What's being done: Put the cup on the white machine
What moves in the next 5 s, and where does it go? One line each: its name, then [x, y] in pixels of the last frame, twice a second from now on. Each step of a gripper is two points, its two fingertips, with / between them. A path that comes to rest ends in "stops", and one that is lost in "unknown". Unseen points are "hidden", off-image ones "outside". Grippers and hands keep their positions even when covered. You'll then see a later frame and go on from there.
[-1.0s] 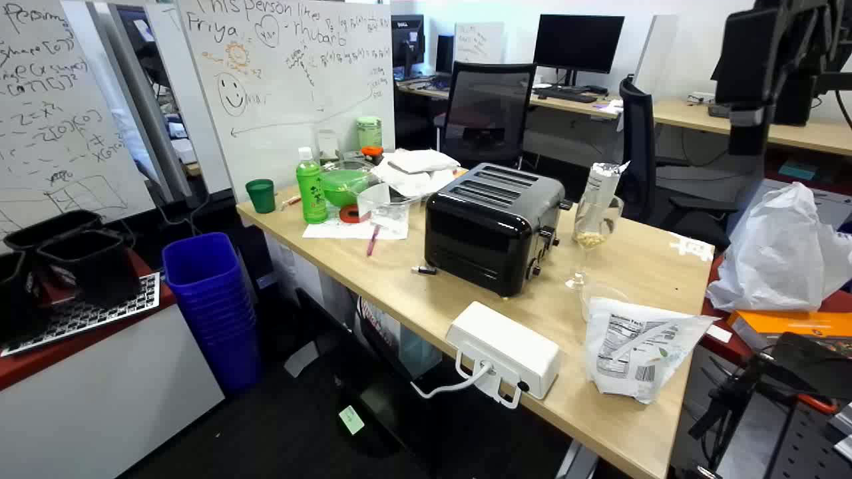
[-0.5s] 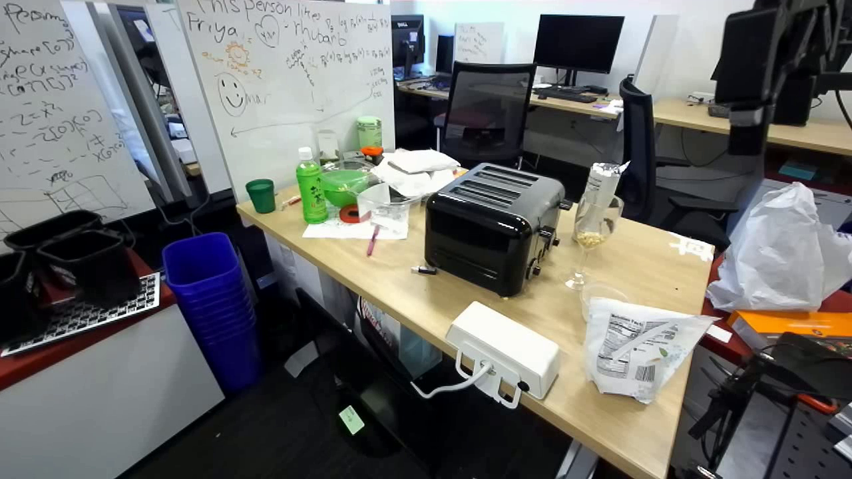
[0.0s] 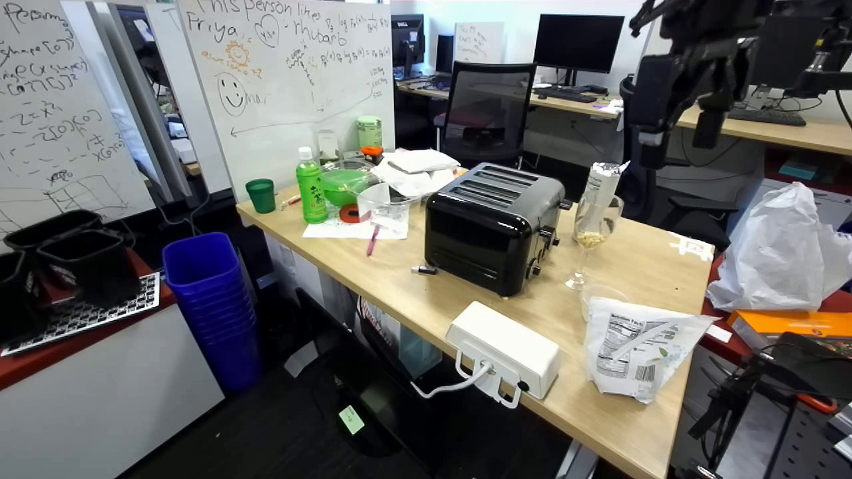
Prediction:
clear plastic cup: [603, 307] [603, 307] [603, 307] [603, 307] [603, 307] [603, 307] [603, 307] [603, 304] [602, 300] [595, 290] [563, 254]
gripper: [699, 149]/[652, 168] [654, 203]/[609, 220] [649, 206]/[604, 224] [627, 231]/[585, 249] [612, 259]/[574, 278] [611, 280]/[570, 297] [603, 297]/[563, 311] [587, 303]/[569, 308] [579, 304]/[576, 305] [582, 291]/[579, 291] [568, 248]/[565, 249]

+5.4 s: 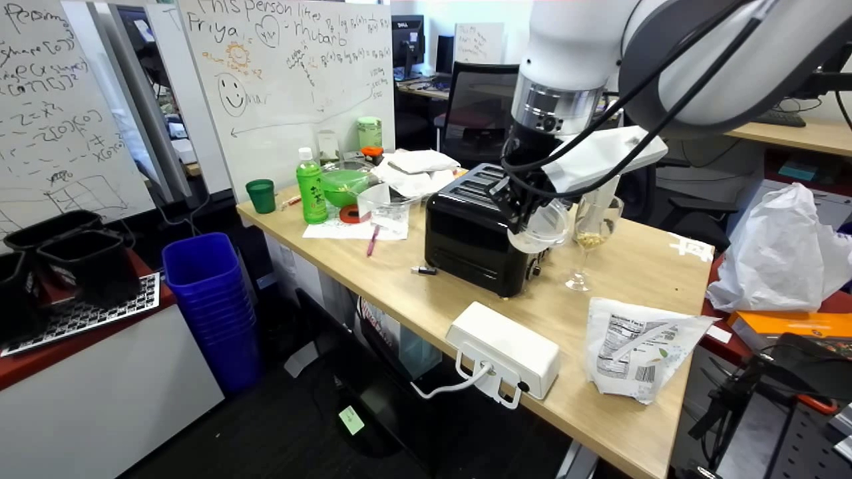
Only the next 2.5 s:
clear plastic cup: [538, 226] [529, 277] [540, 313] [549, 329] [546, 337] [544, 337]
gripper: [516, 229]/[513, 230] [506, 280]/[503, 281] [522, 321]/[519, 323] [533, 337]/[531, 340] [528, 322]/[513, 339] [524, 286]/[490, 312]

